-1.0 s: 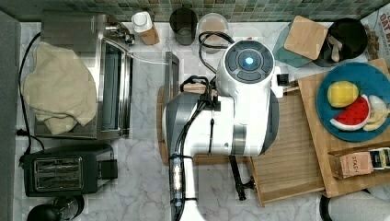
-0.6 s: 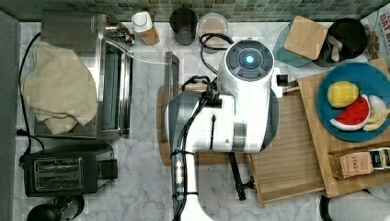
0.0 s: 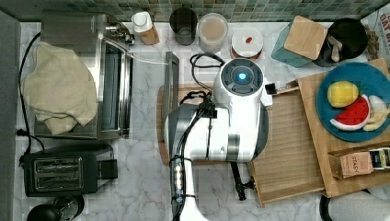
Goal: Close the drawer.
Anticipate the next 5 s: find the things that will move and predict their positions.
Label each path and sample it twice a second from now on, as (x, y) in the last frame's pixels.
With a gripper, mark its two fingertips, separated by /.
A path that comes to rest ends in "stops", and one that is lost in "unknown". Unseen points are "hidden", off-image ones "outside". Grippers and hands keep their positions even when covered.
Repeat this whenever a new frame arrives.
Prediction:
wooden drawer with black handle: (279, 145) (279, 145) (279, 145) (279, 145) (282, 145) (293, 142) (311, 137) (329, 132) (333, 131) stops
gripper: (226, 117)/(222, 114) (218, 119)/(213, 117) (215, 144)/(210, 142) (219, 147)/(215, 147) (230, 146)/(225, 146) (243, 143)/(238, 144) (280, 134)/(275, 135) (292, 131)/(287, 132) stops

